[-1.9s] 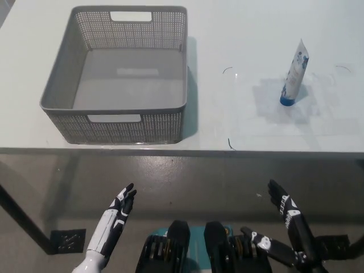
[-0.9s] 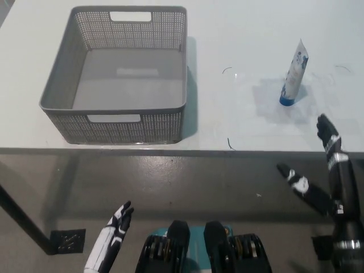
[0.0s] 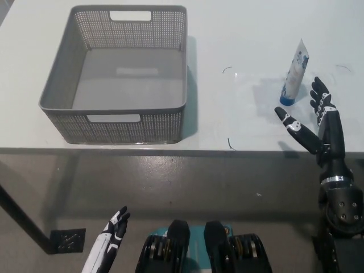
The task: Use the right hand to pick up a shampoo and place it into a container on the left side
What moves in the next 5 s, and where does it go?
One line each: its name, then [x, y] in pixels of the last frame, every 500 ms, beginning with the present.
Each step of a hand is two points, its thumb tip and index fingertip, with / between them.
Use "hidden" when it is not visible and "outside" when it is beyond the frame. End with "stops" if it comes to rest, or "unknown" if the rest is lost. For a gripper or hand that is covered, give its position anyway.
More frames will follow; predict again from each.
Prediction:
white tube with blue cap: [295, 76] [295, 76] [295, 76] [295, 76] [295, 76] [295, 76] [295, 75] [296, 75] [311, 87] [313, 82] [299, 16]
right hand: [276, 108]/[316, 77] [278, 109]/[315, 86] [278, 106]/[314, 85] [277, 96]/[311, 79] [272, 83]/[306, 69] [266, 80]/[304, 68] [266, 78]/[305, 66] [278, 75]/[307, 64] [293, 93]/[296, 69] [294, 86]/[298, 60] [282, 28]/[281, 0]

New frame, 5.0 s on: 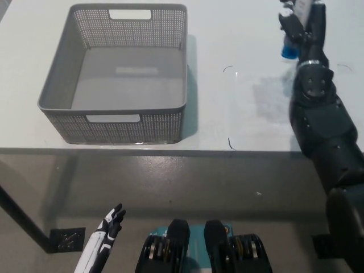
white tube with blue cap: [299, 16] [242, 0] [155, 0] [133, 16] [140, 52] [152, 88] [160, 102] [162, 101] stops
left hand: [114, 212]/[121, 204] [114, 213]/[122, 205] [122, 207]/[130, 199] [125, 202]/[134, 194] [127, 197]/[136, 189] [129, 198]/[140, 188] [131, 198]/[143, 188] [132, 197]/[143, 188] [131, 199]/[142, 191] [126, 203]/[136, 195] [121, 205]/[130, 197]
right hand: [282, 28]/[281, 0] outside outside [109, 10]/[125, 0] [120, 32]/[137, 20] [113, 43]/[140, 22] outside outside [218, 25]/[267, 20] [241, 153]/[282, 117] [249, 226]/[282, 183]

